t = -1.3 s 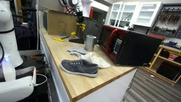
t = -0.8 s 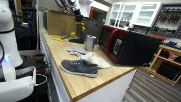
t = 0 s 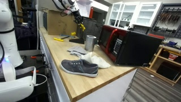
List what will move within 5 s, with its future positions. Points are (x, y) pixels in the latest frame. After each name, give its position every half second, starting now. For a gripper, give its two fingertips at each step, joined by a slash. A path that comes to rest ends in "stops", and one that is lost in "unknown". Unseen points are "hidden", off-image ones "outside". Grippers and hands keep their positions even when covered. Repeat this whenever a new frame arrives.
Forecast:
gripper: (81, 26)/(82, 25) (80, 28)/(82, 27) (80, 28)/(82, 27) (80, 28)/(82, 27) (80, 28)/(82, 27) (81, 28)/(82, 27) (81, 26)/(84, 25) (81, 24)/(86, 20) (80, 25)/(83, 22) (81, 24)/(81, 24) (82, 25)/(82, 25)

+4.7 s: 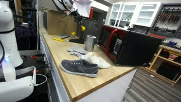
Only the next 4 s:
gripper: (81, 24)/(81, 24) (82, 25)/(82, 25) (81, 25)/(81, 25) (80, 27)/(80, 27) (77, 24)/(78, 23) (67, 26)/(70, 23) (65, 28)/(66, 26) (70, 27)/(69, 26) (73, 25)/(69, 25)

